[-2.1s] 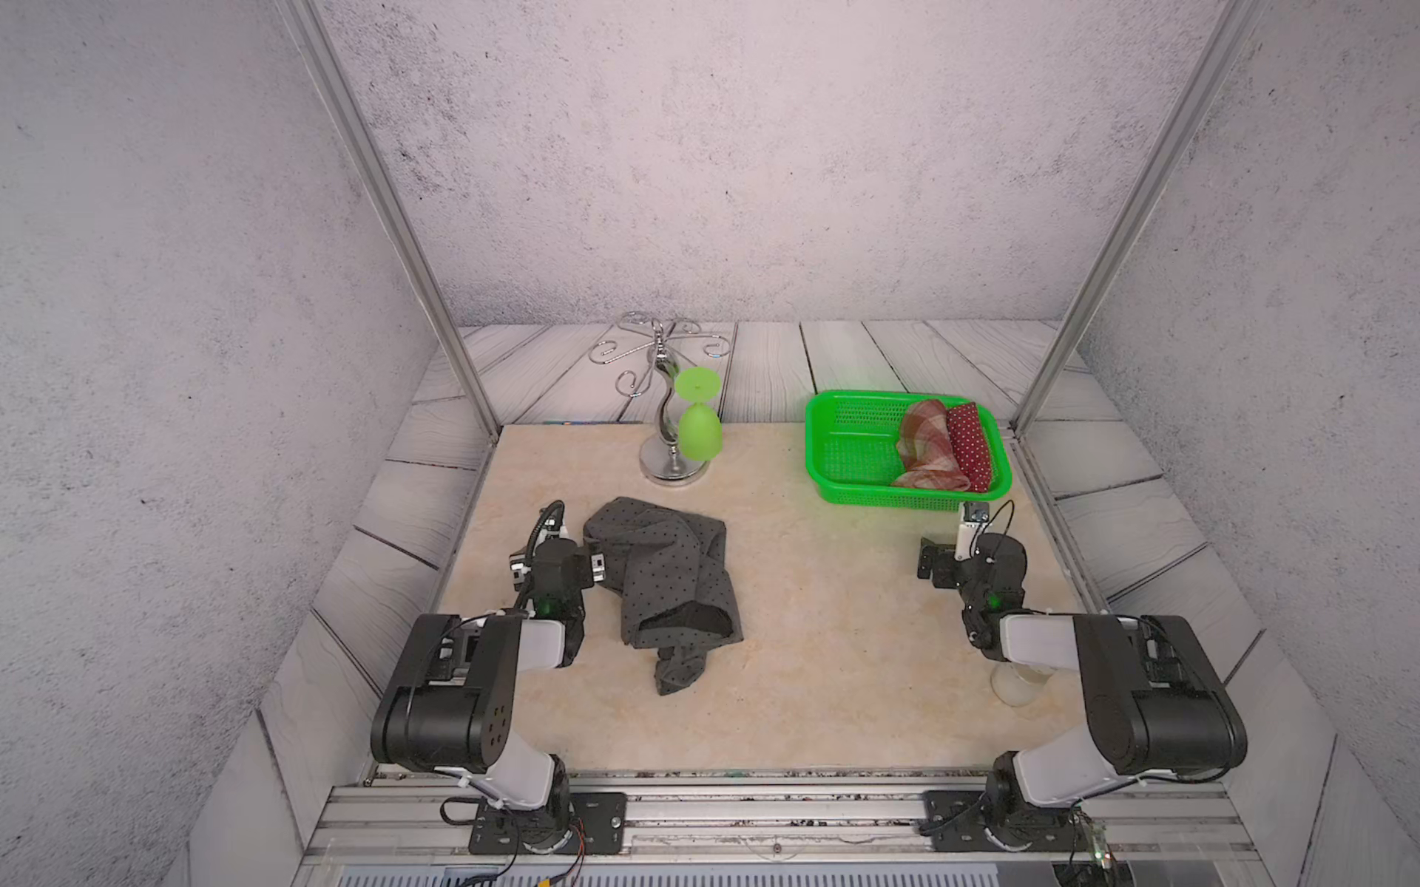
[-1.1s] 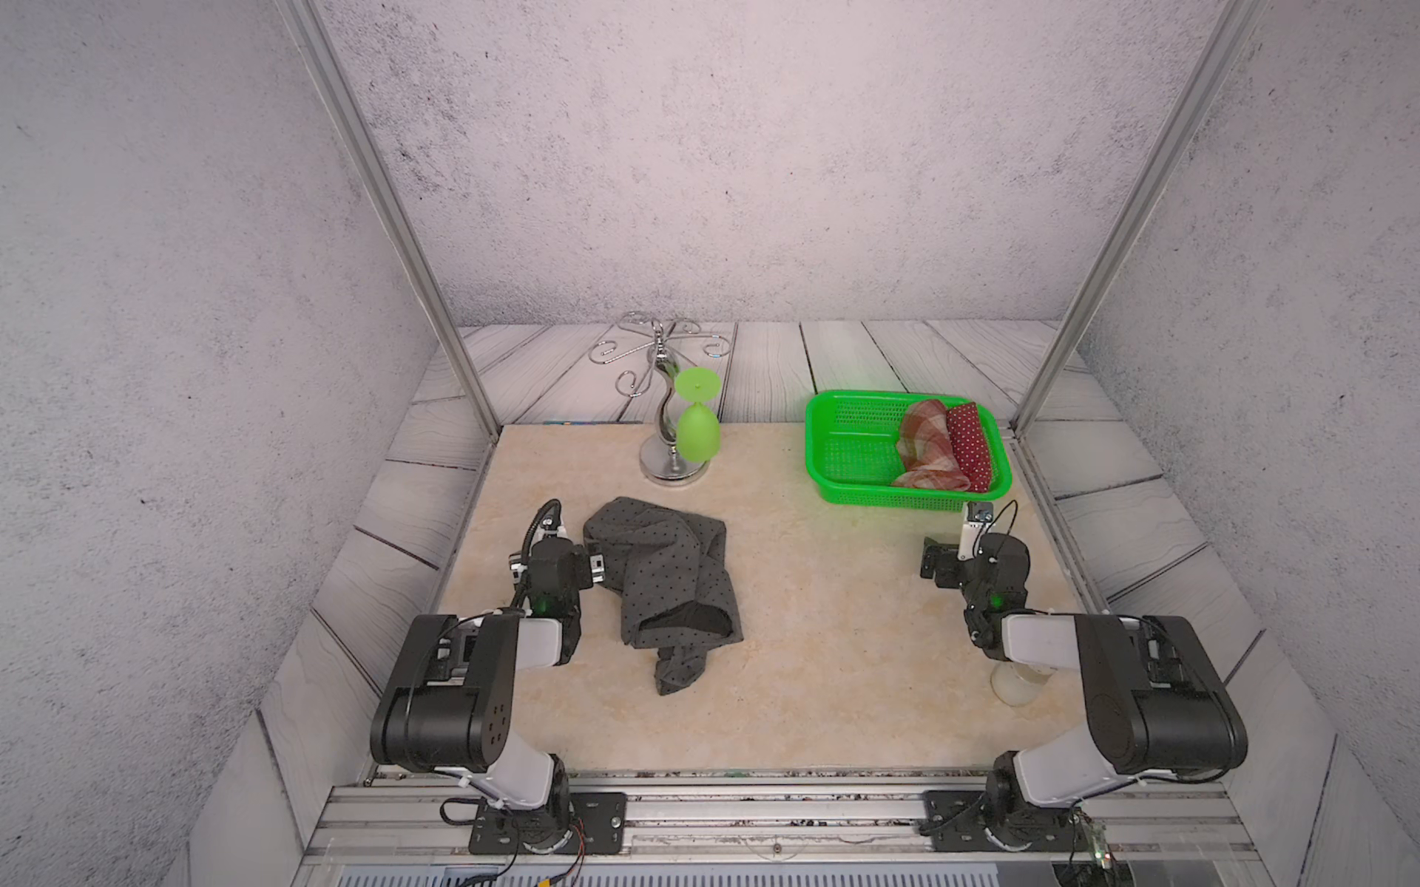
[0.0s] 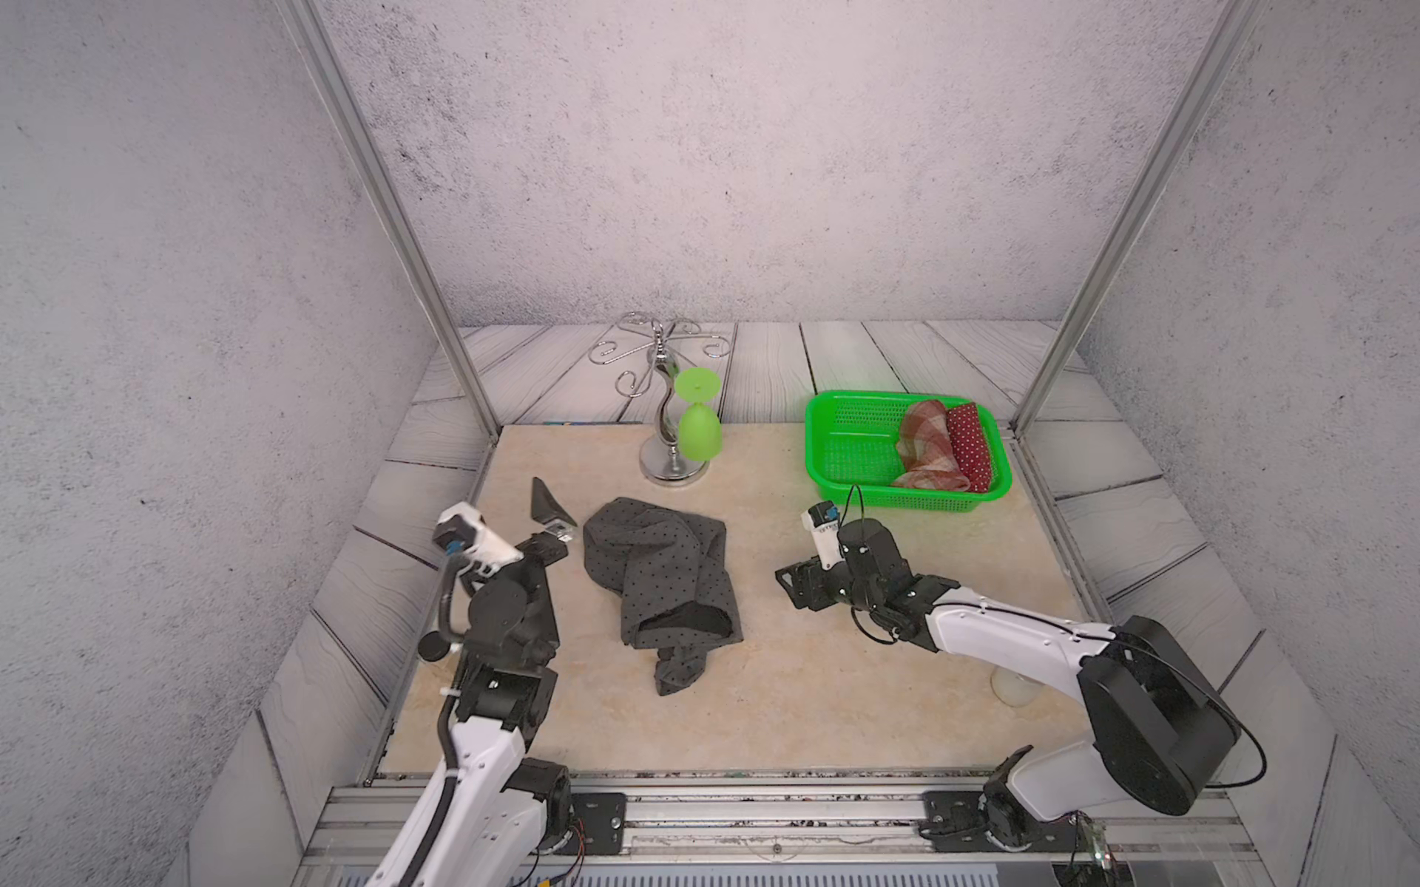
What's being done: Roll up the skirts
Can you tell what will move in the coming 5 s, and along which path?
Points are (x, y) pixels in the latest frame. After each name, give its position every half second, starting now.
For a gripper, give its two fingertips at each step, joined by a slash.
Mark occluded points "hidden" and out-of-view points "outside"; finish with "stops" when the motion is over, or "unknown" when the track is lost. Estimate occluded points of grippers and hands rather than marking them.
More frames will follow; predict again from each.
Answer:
dark grey dotted skirt: (668, 581) (668, 581) (668, 581) (668, 581) (668, 581) (668, 581) (668, 581) (690, 577) (769, 556) (824, 536) (780, 549)
robot's left gripper: (481, 514)/(538, 482) (557, 580)/(584, 557) (580, 620)/(607, 597) (600, 601)/(625, 580) (591, 595)/(617, 574) (579, 588)/(605, 565) (578, 588)/(605, 565) (572, 583)/(600, 560) (572, 522)/(599, 501) (680, 572)/(710, 577) (724, 566)/(751, 592)
robot's right gripper: (778, 572)/(813, 561) (745, 599)/(777, 589) (731, 602)/(763, 596) (726, 641)/(758, 630) (710, 633)/(733, 617) (721, 659)/(750, 632) (722, 658)/(747, 626) (737, 619)/(738, 617) (782, 394)/(784, 393) (790, 440)/(792, 438) (801, 437)/(803, 436)

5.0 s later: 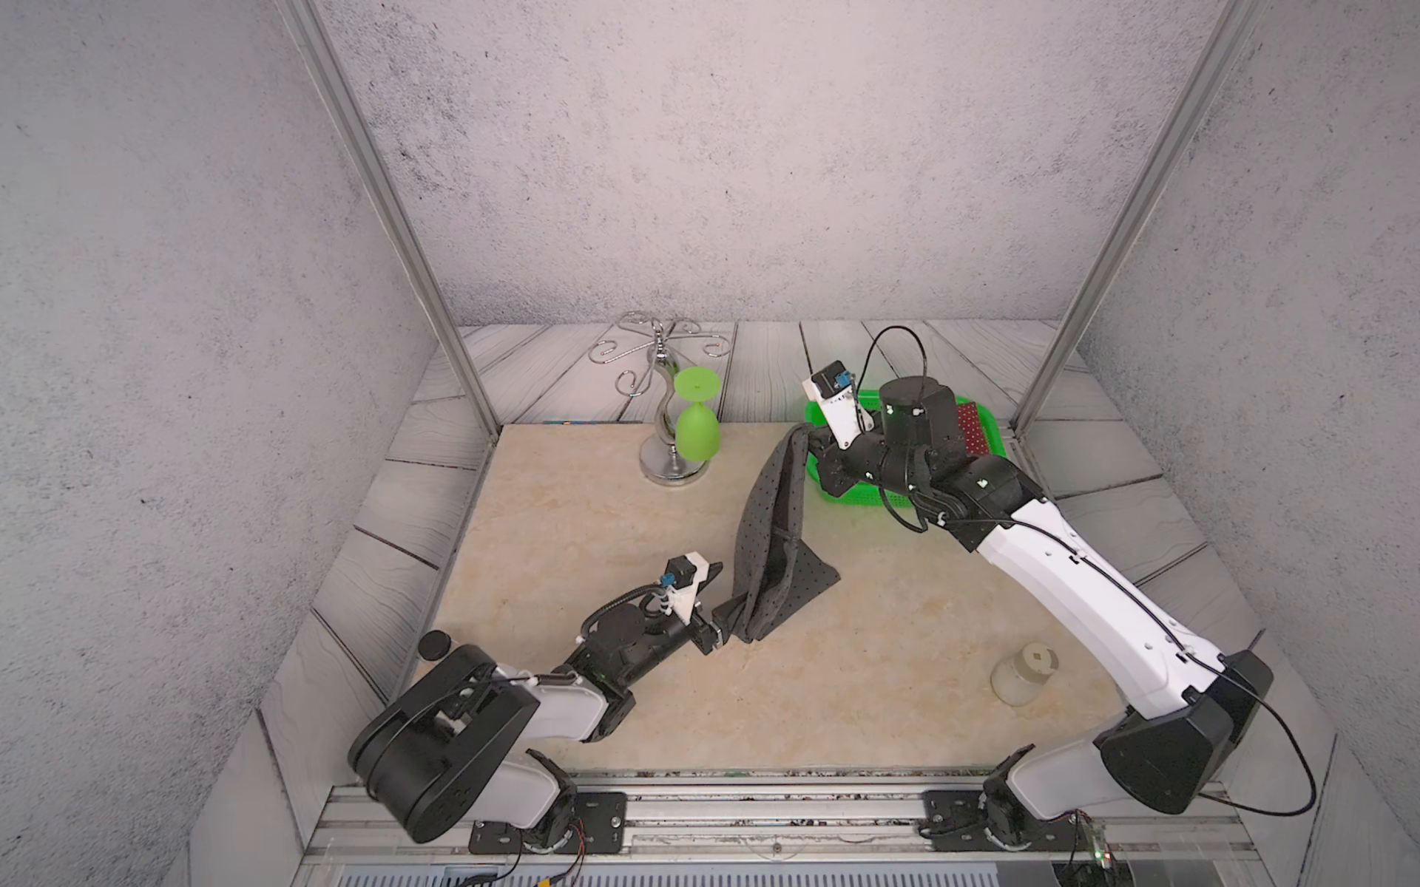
dark grey dotted skirt: (777, 550) (798, 540) (801, 539) (802, 536) (805, 532) (799, 529) (779, 499) (749, 558) (764, 578) (749, 592) (748, 592)
robot's left gripper: (723, 566)/(750, 592) (745, 597)/(768, 634) (768, 615)/(788, 654) (766, 594)/(777, 608) (741, 505)/(744, 507) (696, 469)/(698, 471) (694, 498)/(695, 500) (702, 550)/(712, 566) (618, 487)/(654, 507) (585, 461)/(618, 461) (608, 540)/(628, 523)
robot's right gripper: (802, 436)/(804, 435) (809, 432)/(811, 431) (808, 433)/(810, 432) (806, 442)/(808, 441) (896, 412)/(898, 411) (892, 404)/(893, 404) (884, 485)/(886, 485) (813, 594)/(842, 582) (826, 590)/(862, 572) (760, 603)/(794, 568) (755, 639)/(784, 594)

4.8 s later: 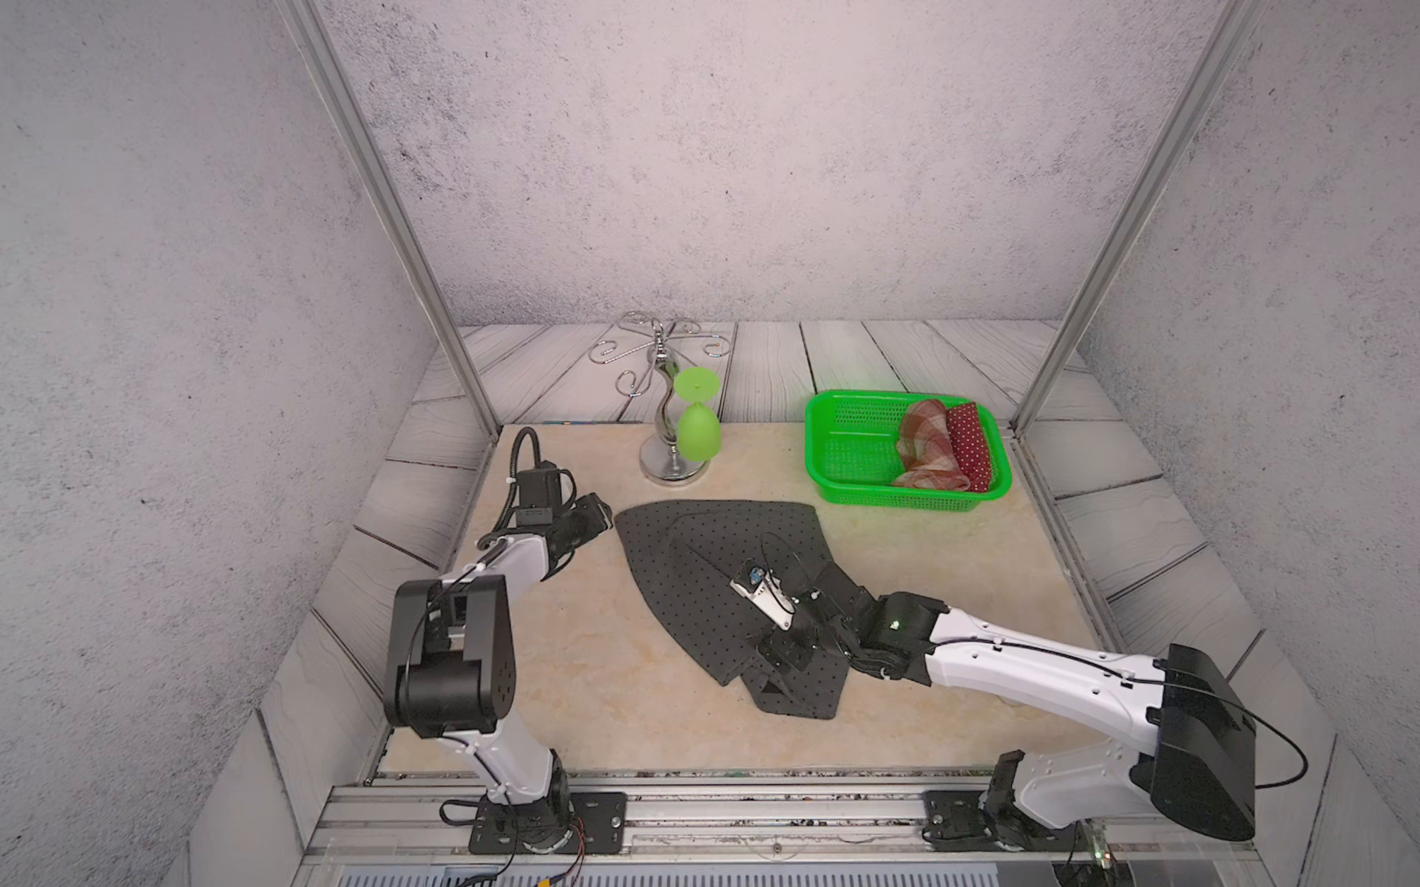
dark grey dotted skirt: (748, 592) (748, 592) (749, 592) (750, 592) (749, 591) (763, 571) (826, 527) (889, 517) (819, 457) (930, 488) (808, 506)
robot's left gripper: (587, 524)/(611, 509) (610, 526)/(629, 510) (627, 531)/(639, 521) (634, 525)/(635, 524) (634, 523)/(634, 522) (646, 477)/(647, 476) (787, 350)/(788, 350) (828, 333)/(829, 332) (781, 284)/(782, 283) (878, 306)/(879, 306) (733, 395)/(734, 395)
robot's right gripper: (749, 638)/(778, 593) (750, 645)/(778, 599) (747, 652)/(774, 605) (718, 693)/(736, 643) (697, 682)/(709, 650) (739, 620)/(739, 619) (893, 524)/(894, 524) (949, 490)/(950, 490) (923, 476)/(924, 475) (1027, 492)/(1028, 491) (814, 600)/(815, 599)

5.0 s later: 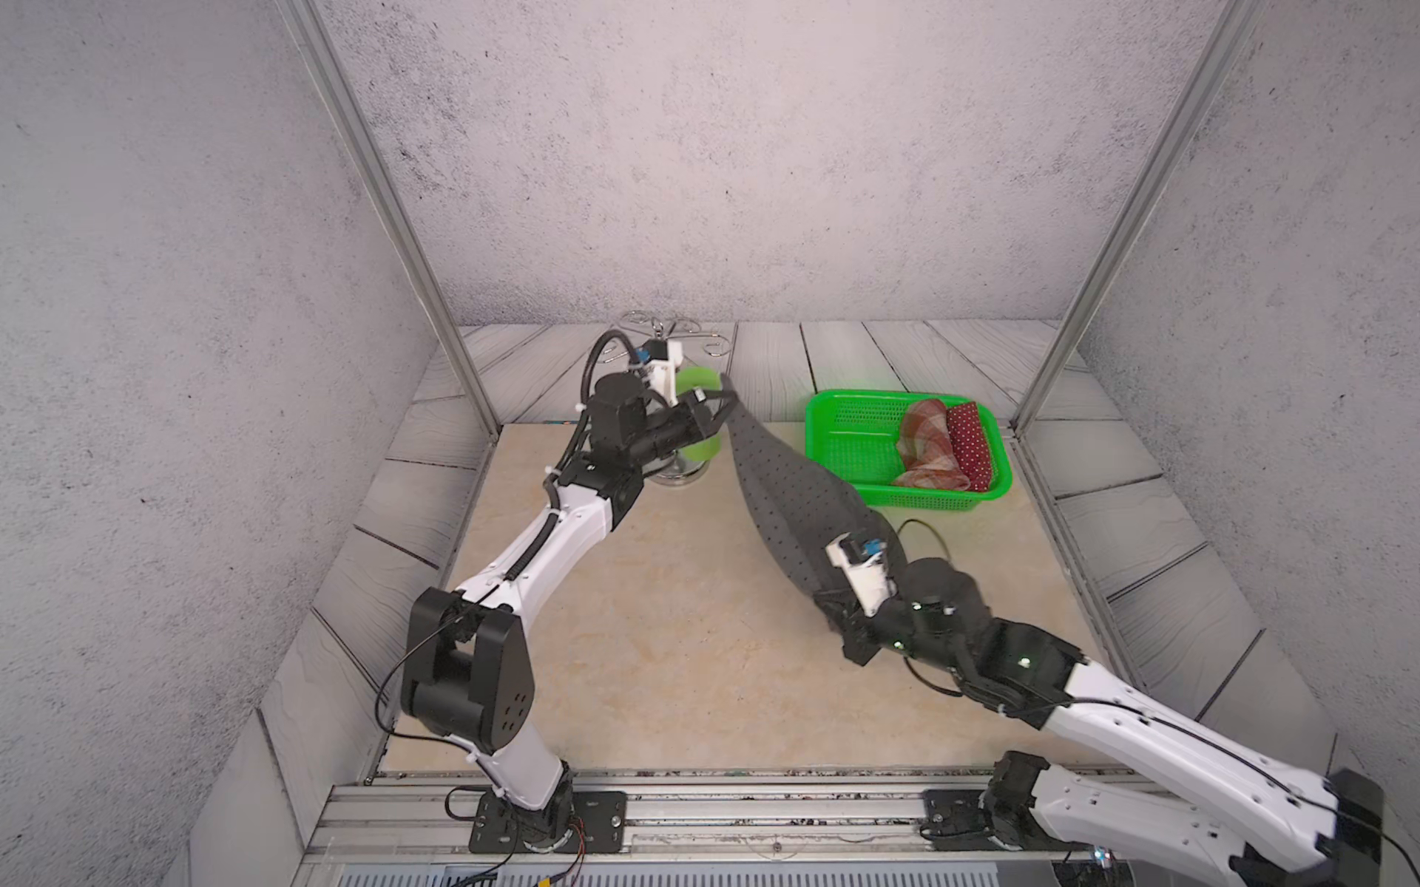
dark grey dotted skirt: (808, 506) (743, 541) (847, 500) (907, 493) (836, 527) (770, 568) (755, 578) (776, 584) (791, 575) stops
robot's left gripper: (733, 395)/(734, 395) (645, 431)/(647, 430) (812, 320)/(813, 320) (874, 298)/(875, 298) (772, 362)/(773, 362) (670, 436)/(671, 436) (664, 456)/(665, 456) (742, 472)/(743, 472) (792, 461)/(794, 462) (762, 471)/(784, 473) (770, 544)/(794, 558)
robot's right gripper: (815, 600)/(815, 599) (716, 632)/(717, 632) (961, 502)/(962, 502) (1019, 516)/(1020, 516) (872, 566)/(873, 566) (726, 646)/(727, 645) (732, 651)/(733, 650) (844, 623)/(845, 623) (872, 628)/(873, 628) (864, 624)/(910, 630) (865, 663)/(906, 680)

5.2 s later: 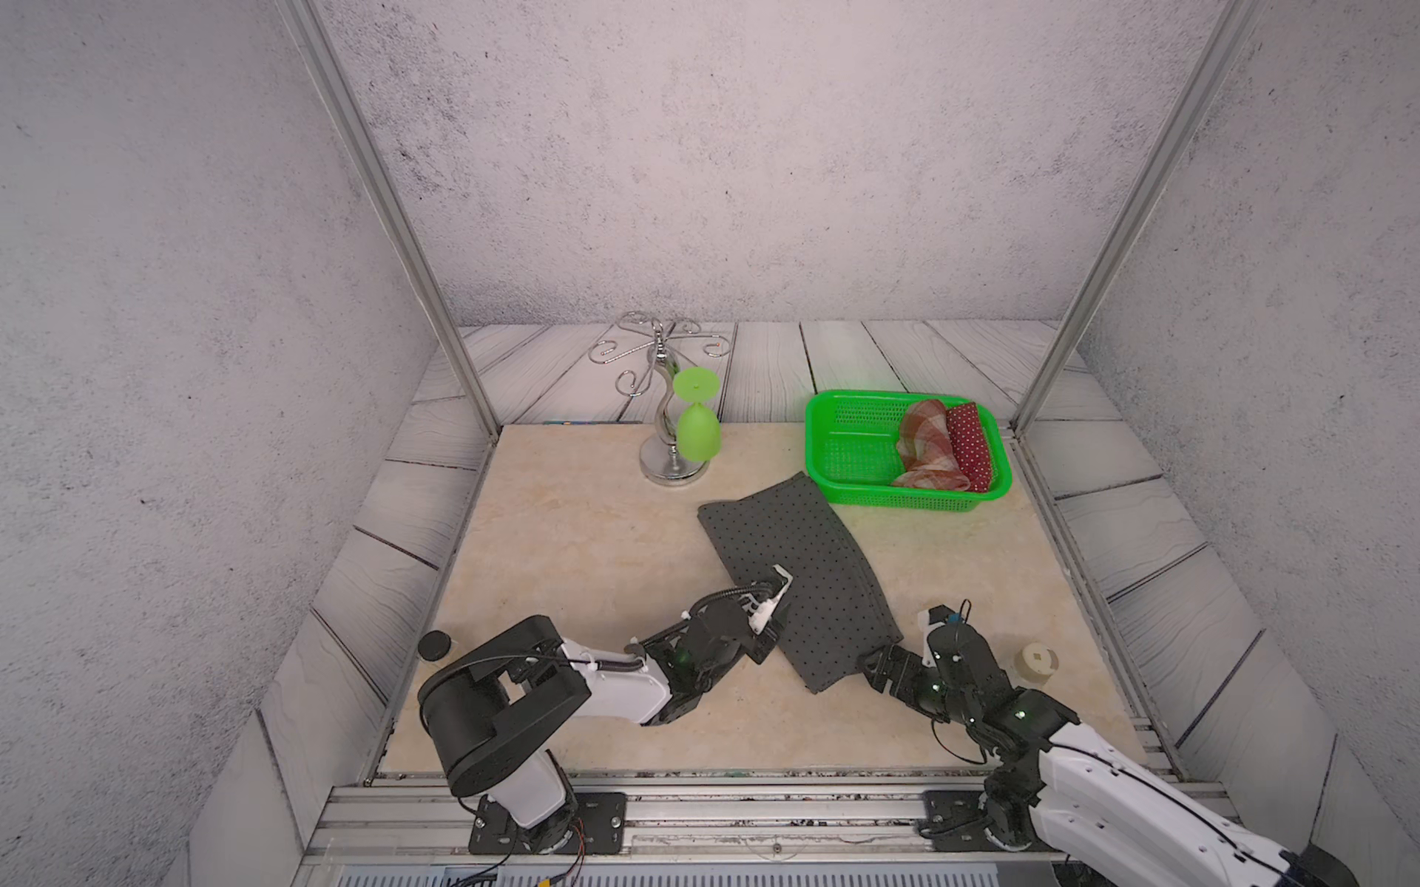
dark grey dotted skirt: (799, 577) (799, 574) (796, 570) (796, 570) (796, 569) (791, 564) (784, 555) (777, 536) stops
robot's left gripper: (766, 585)/(789, 605) (826, 687)/(832, 718) (823, 686)/(823, 714) (833, 670)/(832, 696) (842, 674)/(842, 679) (821, 673)/(821, 676) (804, 642)/(805, 645) (800, 606)/(801, 607) (801, 606)/(802, 606) (801, 607)/(801, 607) (791, 587)/(820, 629)
robot's right gripper: (860, 661)/(899, 683) (859, 643)/(866, 648) (858, 633)/(860, 634) (858, 632)/(860, 633) (862, 640)/(864, 642) (860, 634)/(892, 652) (859, 645)/(893, 662) (843, 640)/(877, 657) (819, 607)/(848, 626) (815, 600)/(821, 606) (821, 600)/(825, 603)

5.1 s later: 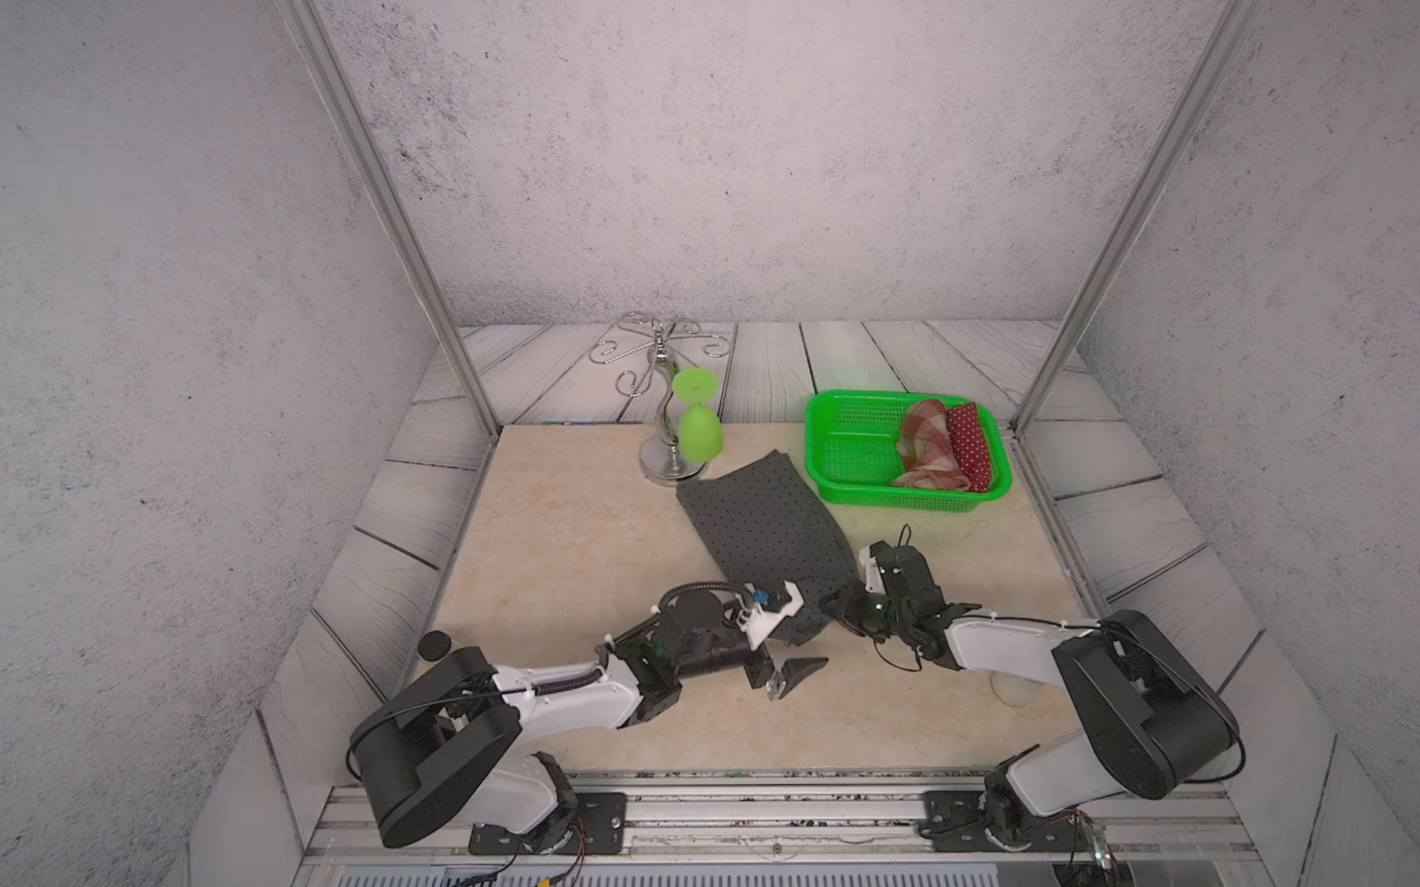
robot's left gripper: (796, 602)/(825, 658) (790, 634)/(801, 697) (801, 626)/(810, 677) (807, 631)/(807, 633) (782, 615)/(784, 619) (793, 598)/(795, 600) (804, 607)/(806, 607) (800, 598)/(802, 599) (778, 593)/(799, 607) (776, 629)/(789, 675) (799, 626)/(804, 669)
robot's right gripper: (821, 604)/(825, 606) (819, 608)/(823, 611) (817, 610)/(820, 612) (819, 613)/(823, 615) (821, 613)/(846, 628) (816, 612)/(843, 630) (803, 584)/(827, 601) (803, 588)/(820, 601) (809, 591)/(812, 593) (815, 600)/(818, 602) (814, 607)/(817, 609)

